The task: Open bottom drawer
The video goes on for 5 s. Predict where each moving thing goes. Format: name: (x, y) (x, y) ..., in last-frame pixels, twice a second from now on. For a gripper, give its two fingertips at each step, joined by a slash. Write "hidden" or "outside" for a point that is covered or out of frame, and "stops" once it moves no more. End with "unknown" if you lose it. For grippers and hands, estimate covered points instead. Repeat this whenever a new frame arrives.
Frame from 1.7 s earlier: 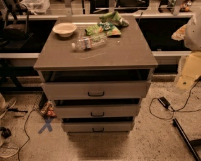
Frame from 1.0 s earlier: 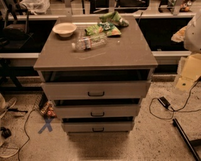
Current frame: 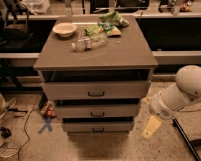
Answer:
white gripper with yellow fingers: (142, 100)/(145, 136) (140, 104)/(143, 142) (135, 110)/(138, 146) (131, 116)/(132, 149) (129, 120)/(131, 152) (129, 122)/(130, 152) (128, 124)/(129, 152) (126, 127)/(127, 152) (123, 126)/(125, 152) (118, 124)/(122, 150) (114, 121)/(118, 147)

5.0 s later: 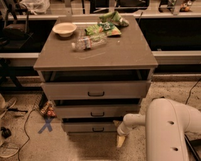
white gripper with yellow fingers: (114, 121)/(118, 147) (114, 121)/(118, 147) (114, 120)/(118, 145) (114, 119)/(118, 143) (114, 119)/(118, 140) (115, 121)/(117, 136) (116, 123)/(117, 132) (116, 122)/(117, 132) (116, 123)/(117, 133) (116, 122)/(118, 136) (116, 121)/(121, 145)

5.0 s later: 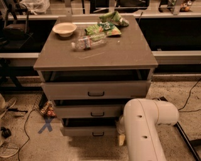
grey drawer with black handle: (98, 128) (98, 129) (98, 130) (98, 131) (98, 132) (98, 132) (98, 132) (98, 132) (98, 132) (98, 132) (98, 134)
white gripper with yellow fingers: (116, 121)/(121, 145) (116, 124)/(119, 142) (117, 128)/(118, 138) (117, 129)/(118, 139) (118, 131)/(119, 141) (118, 131)/(119, 141) (118, 131)/(119, 141) (118, 129)/(121, 147) (118, 127)/(122, 154) (119, 130)/(121, 154) (119, 135)/(120, 150)

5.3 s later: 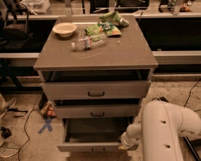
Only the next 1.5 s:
white gripper with yellow fingers: (119, 138)/(119, 148) (121, 136)/(121, 154) (122, 134)/(123, 160) (126, 128)/(126, 157)

